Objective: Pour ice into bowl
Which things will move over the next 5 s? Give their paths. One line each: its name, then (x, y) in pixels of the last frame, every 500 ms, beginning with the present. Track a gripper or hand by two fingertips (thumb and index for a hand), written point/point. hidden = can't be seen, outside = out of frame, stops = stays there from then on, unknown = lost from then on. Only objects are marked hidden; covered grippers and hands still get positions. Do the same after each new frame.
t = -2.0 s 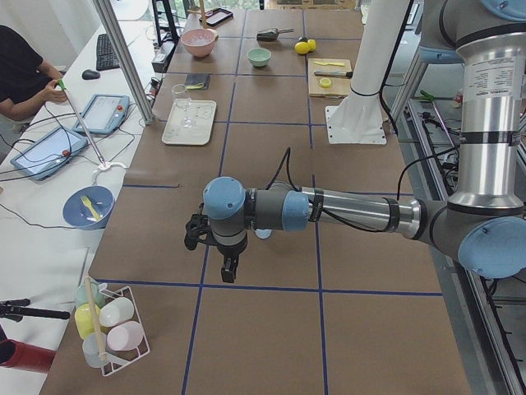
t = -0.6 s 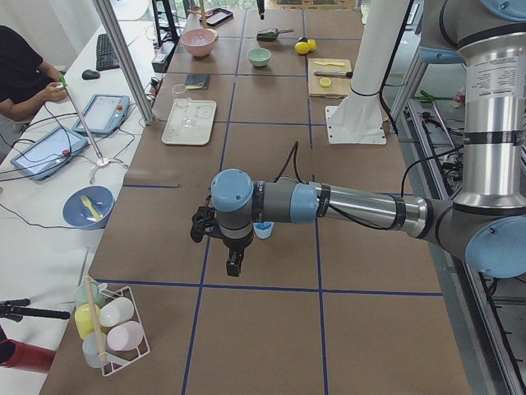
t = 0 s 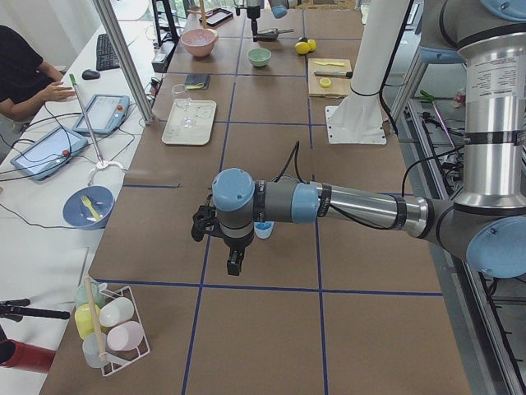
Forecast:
green bowl: (259, 57) (260, 57) (260, 57) (259, 64) (256, 79) (253, 94) (253, 117) (256, 125) (259, 134) stops
robot's left gripper: (237, 270)/(245, 241) (237, 267)/(244, 238) (237, 260)/(244, 231) (237, 259)/(244, 230) (237, 258)/(244, 229) (234, 257)/(242, 228) (226, 248)/(238, 221) (224, 243)/(238, 218) (225, 232)/(236, 207) (224, 221)/(232, 198) (239, 220)/(247, 197)
robot's right gripper: (256, 42)/(255, 37) (255, 55)/(256, 48) (261, 56)/(261, 51) (263, 55)/(263, 55) (251, 56)/(252, 55) (251, 80)/(251, 80) (259, 115)/(259, 115) (265, 130)/(265, 130) (264, 132)/(268, 128) (251, 104)/(259, 100) (243, 82)/(251, 79)

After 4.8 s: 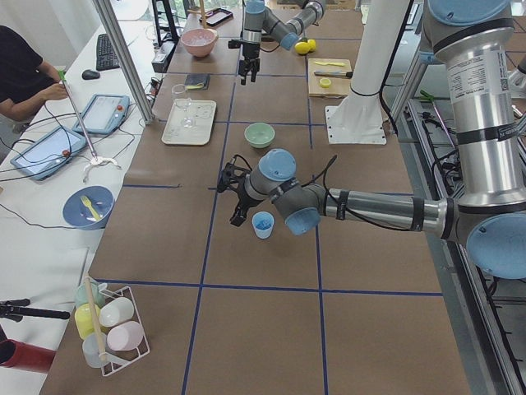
robot's left gripper: (232, 221)/(241, 198) (251, 227)/(256, 204) (270, 233)/(271, 210) (274, 231)/(276, 210) (274, 235)/(275, 214) (268, 239)/(269, 219) (266, 238)/(267, 218) (266, 238)/(267, 219) (264, 239)/(265, 220) (261, 242)/(262, 222) (259, 242)/(259, 222)

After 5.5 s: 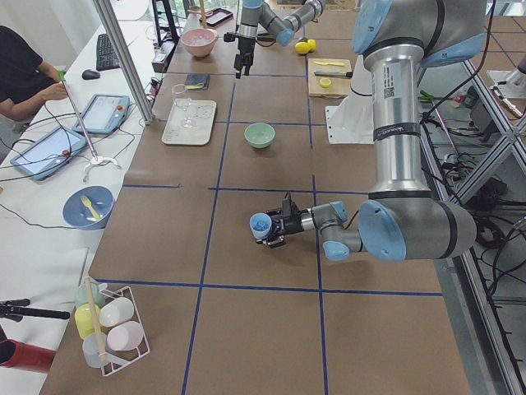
light blue cup: (261, 225) (255, 203) (249, 181) (244, 159) (246, 136) (250, 125) (252, 124) (253, 124) stops
robot's left gripper: (256, 241)/(256, 222) (254, 239)/(254, 224) (241, 210)/(244, 198) (235, 168)/(240, 159) (234, 142)/(240, 136) (240, 132)/(246, 129) (243, 128)/(250, 132) (245, 125)/(251, 136) (245, 120)/(250, 134) stops
robot's right gripper: (239, 79)/(247, 76) (239, 79)/(246, 76) (238, 79)/(246, 76) (235, 74)/(242, 71) (234, 71)/(241, 68) (233, 68)/(240, 64) stops

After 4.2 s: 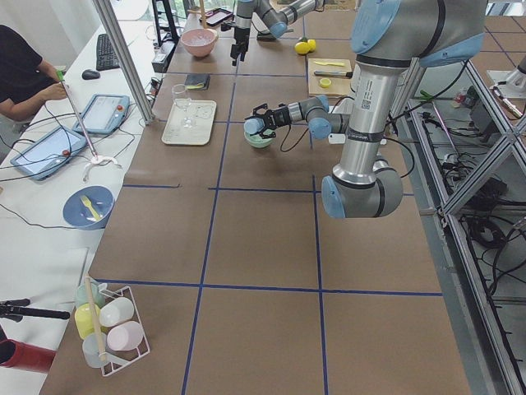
light blue cup: (254, 127) (255, 124) (257, 122) (258, 122) (260, 132) (259, 149) (259, 175) (260, 197) (259, 206) (259, 216) (259, 219)
robot's left gripper: (245, 121)/(250, 135) (247, 120)/(251, 135) (247, 117)/(251, 131) (251, 125)/(257, 132) (254, 140)/(257, 138) (254, 159)/(254, 152) (254, 185)/(254, 175) (254, 218)/(254, 206) (252, 233)/(252, 220) (252, 228)/(252, 215) (253, 233)/(253, 219)

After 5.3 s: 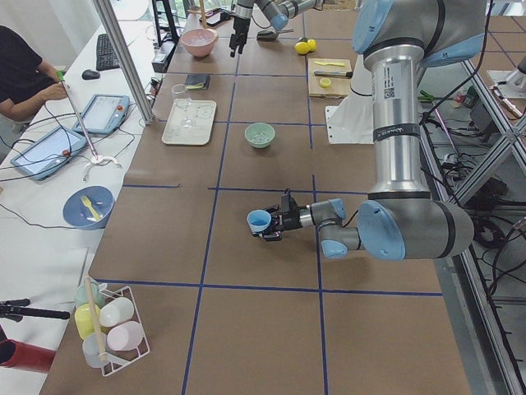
robot's left gripper: (253, 234)/(254, 220) (253, 235)/(254, 221) (257, 236)/(259, 217) (261, 234)/(265, 215) (267, 235)/(273, 217) (280, 242)/(288, 225) (282, 253)/(294, 237) (264, 270)/(280, 254) (239, 277)/(254, 255) (233, 275)/(247, 251) (232, 273)/(246, 250)
robot's right gripper: (233, 57)/(240, 54) (233, 57)/(240, 54) (233, 57)/(240, 54) (233, 57)/(240, 54) (234, 57)/(240, 54) (236, 58)/(243, 56) (247, 72)/(253, 69) (258, 90)/(264, 86) (261, 117)/(267, 111) (262, 127)/(268, 119) (262, 133)/(268, 124)

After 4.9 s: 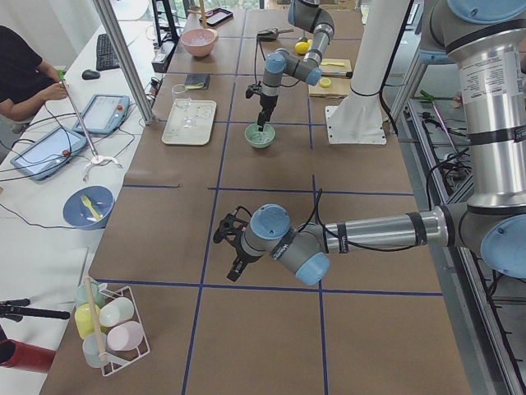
green bowl: (260, 135) (260, 135) (260, 135) (255, 133) (255, 108) (255, 80) (259, 66) (265, 58) (270, 52) stops
hand on the right: (58, 75)/(62, 79) (58, 75)/(62, 79) (58, 75)/(62, 79) (58, 75)/(62, 79) (58, 75)/(62, 79) (58, 75)/(62, 79) (59, 74)/(63, 77) (61, 73)/(66, 74) (62, 72)/(69, 70) (67, 65)/(74, 65) (72, 58)/(79, 59)
robot's left gripper: (232, 273)/(247, 250) (232, 272)/(246, 249) (233, 274)/(246, 251) (236, 276)/(250, 253) (242, 282)/(256, 258) (242, 282)/(255, 258) (240, 282)/(251, 257) (231, 279)/(240, 253) (219, 278)/(231, 252) stops
robot's right gripper: (262, 133)/(267, 123) (263, 134)/(267, 127) (261, 131)/(264, 127) (260, 127)/(260, 126) (256, 107)/(256, 107) (256, 75)/(256, 75) (261, 51)/(261, 51) (269, 45)/(269, 45) (270, 47)/(270, 47) (269, 49)/(269, 48) (266, 43)/(267, 38)

